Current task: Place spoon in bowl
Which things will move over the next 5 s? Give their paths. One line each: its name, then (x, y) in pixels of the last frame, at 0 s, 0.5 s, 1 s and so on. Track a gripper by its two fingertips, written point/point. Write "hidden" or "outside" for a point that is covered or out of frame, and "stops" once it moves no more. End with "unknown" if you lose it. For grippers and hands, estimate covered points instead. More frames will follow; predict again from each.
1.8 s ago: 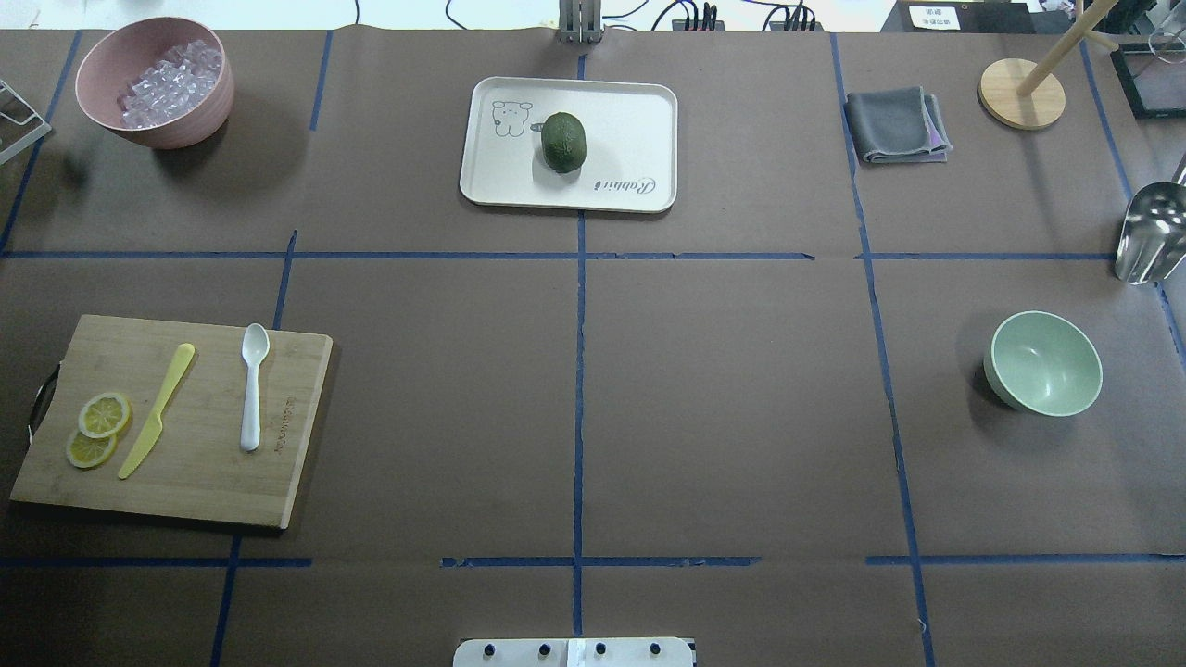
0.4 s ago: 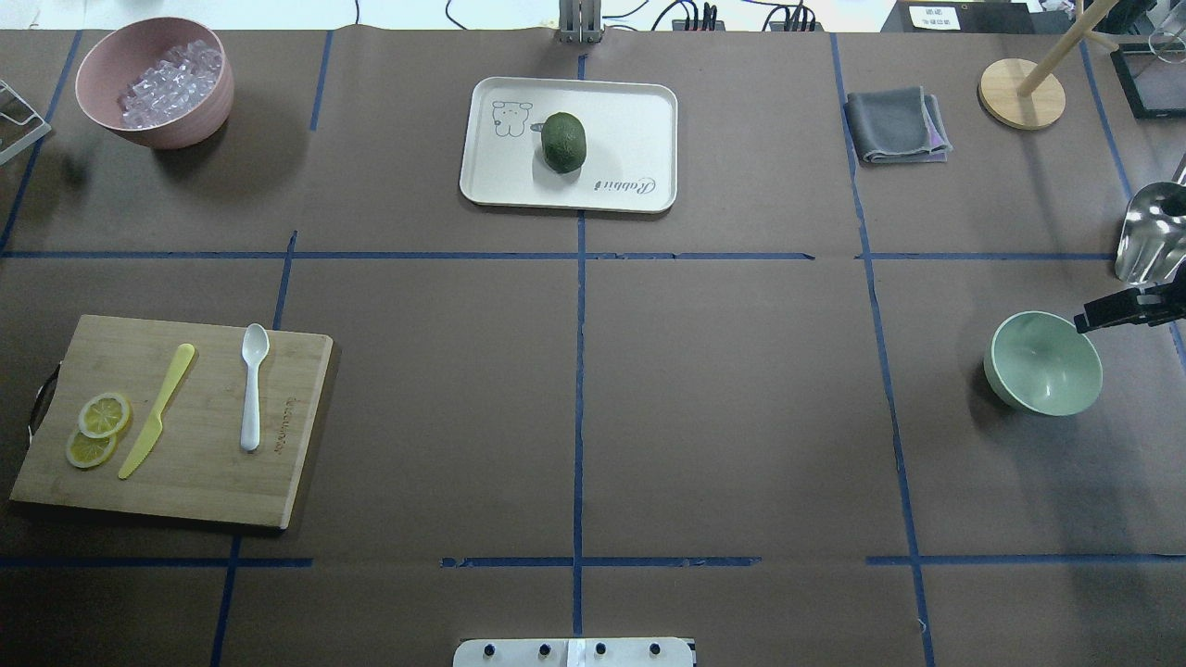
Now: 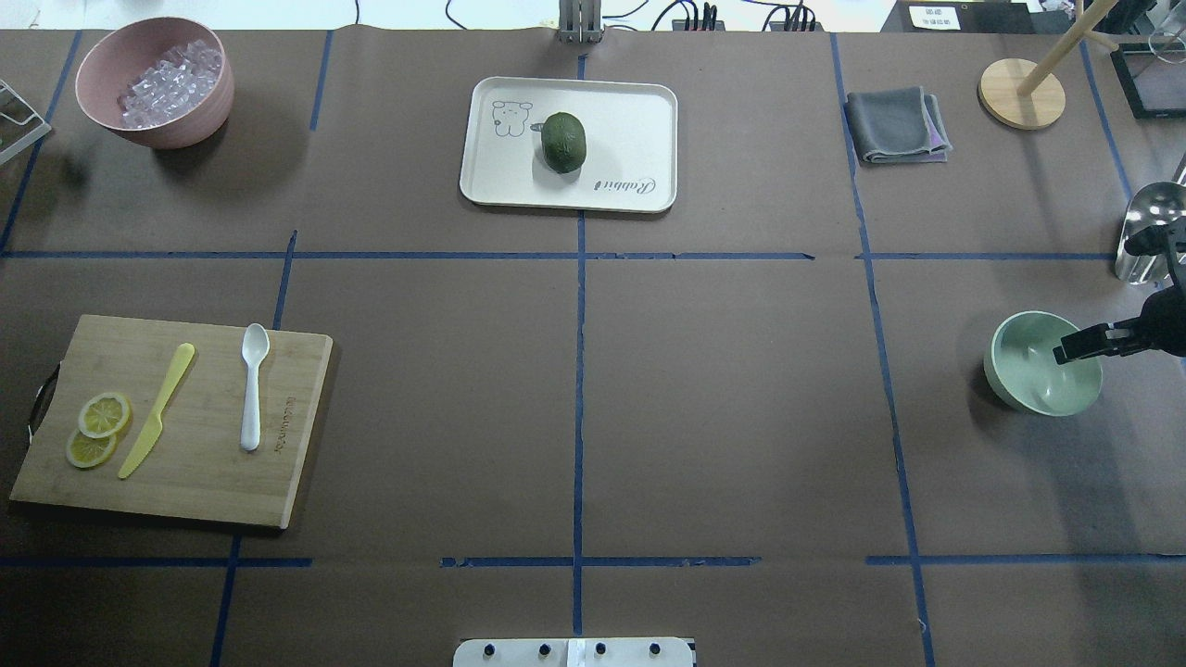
green bowl: (1043, 363) (1037, 360) (991, 339) (786, 284) (661, 325) (571, 364) stops
robot's left gripper: outside outside outside outside outside outside outside outside outside outside (91, 314)/(162, 309)
robot's right gripper: (1056, 357)/(1115, 349) (1073, 365)/(1088, 363) (1022, 338)/(1025, 338) (825, 301)/(828, 302) (660, 350)/(663, 351) (619, 386)/(621, 387) (600, 373)/(637, 386) (692, 279)/(768, 293) (934, 230)/(1010, 220) outside outside

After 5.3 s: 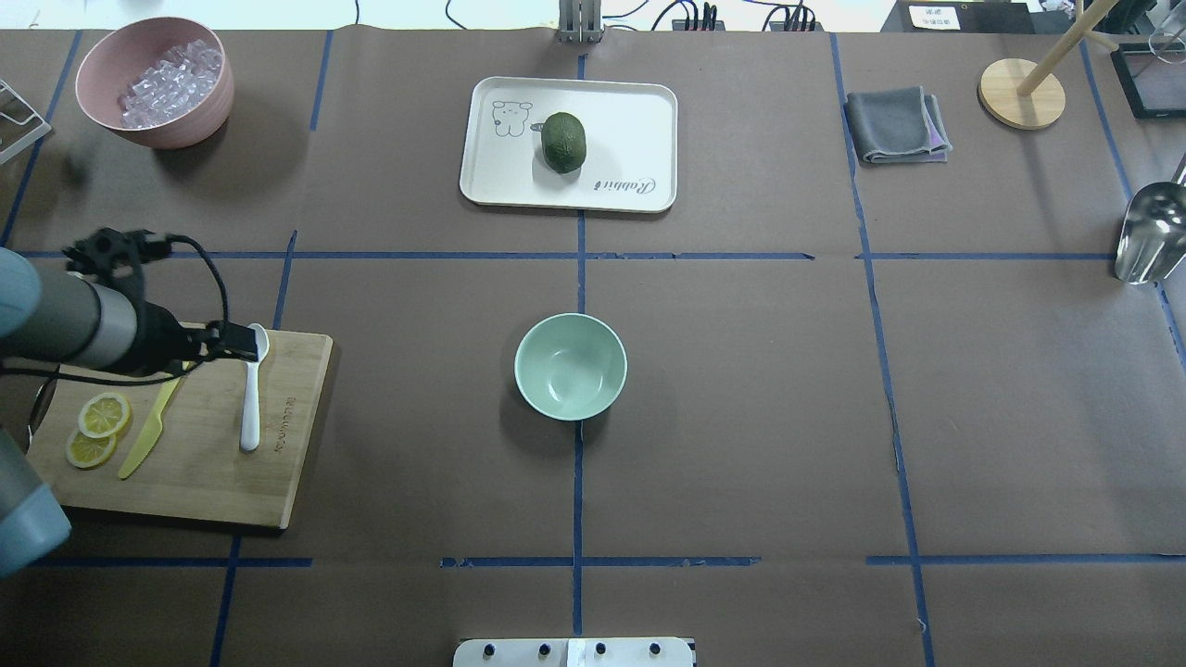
white spoon: (252, 384) (252, 384) (252, 384) (251, 384) (249, 384) (271, 377) (322, 359) (466, 342) (528, 361) (556, 389) (559, 391)
robot's left gripper: (186, 364)/(255, 353) (214, 393)/(278, 383) (223, 397)/(274, 390) (236, 398)/(268, 394) (247, 396)/(261, 394) (249, 397)/(262, 395) (319, 372)/(334, 370) (469, 348)/(484, 348) (530, 375)/(543, 382) (545, 388)/(559, 395) (522, 373)/(581, 405)

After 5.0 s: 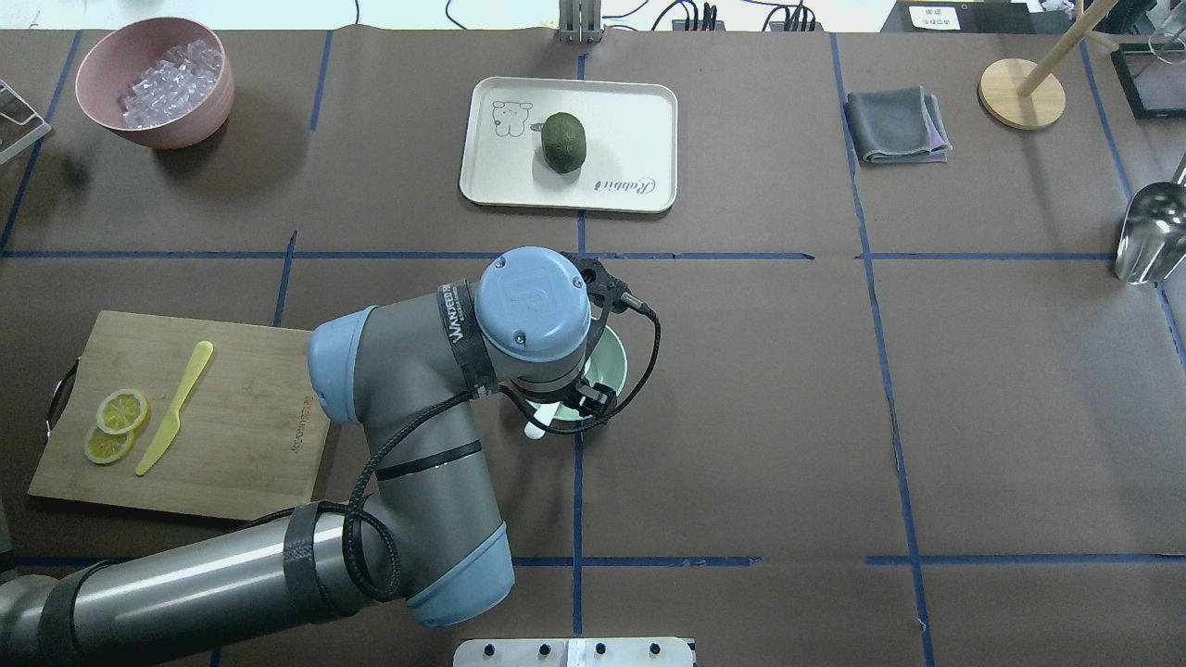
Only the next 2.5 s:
robot's left gripper: (518, 371)/(580, 405) (399, 348)/(468, 380) (170, 290)/(247, 308) outside outside outside

